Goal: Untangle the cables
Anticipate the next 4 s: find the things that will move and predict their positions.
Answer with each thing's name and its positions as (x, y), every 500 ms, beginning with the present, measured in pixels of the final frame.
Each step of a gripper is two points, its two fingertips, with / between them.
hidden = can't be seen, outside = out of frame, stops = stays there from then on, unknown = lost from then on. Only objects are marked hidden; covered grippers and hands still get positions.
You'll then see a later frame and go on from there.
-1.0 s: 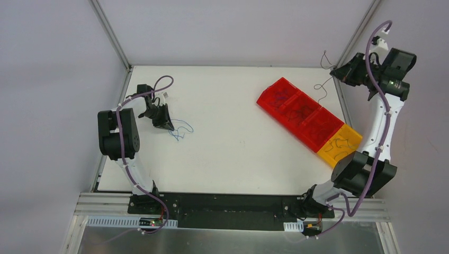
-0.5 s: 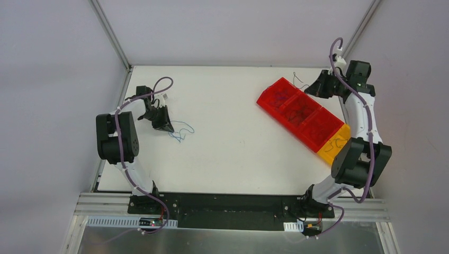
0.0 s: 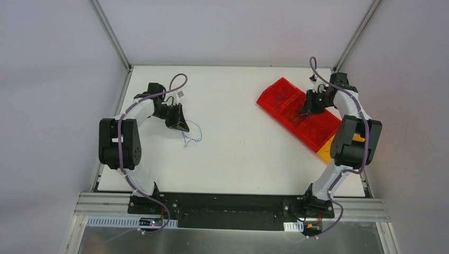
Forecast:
blue cable: (192, 134) (213, 131) (235, 127) (275, 123) (336, 140) (347, 147) (344, 147) (342, 148) (340, 149)
robot's left gripper: (189, 130)/(189, 129) (219, 117)/(220, 117) (239, 117)/(239, 117) (234, 112)/(243, 112) (229, 108)/(241, 110) (225, 107)/(239, 111) (221, 108)/(235, 113) (210, 112)/(225, 116) (179, 105)/(196, 103)
robot's right gripper: (300, 113)/(302, 114) (278, 101)/(291, 96) (242, 119)/(248, 112) (283, 115)/(283, 115) (350, 131)/(350, 131) (368, 143)/(368, 143) (367, 141)/(367, 141) (341, 145)/(351, 147) (334, 101)/(357, 106)

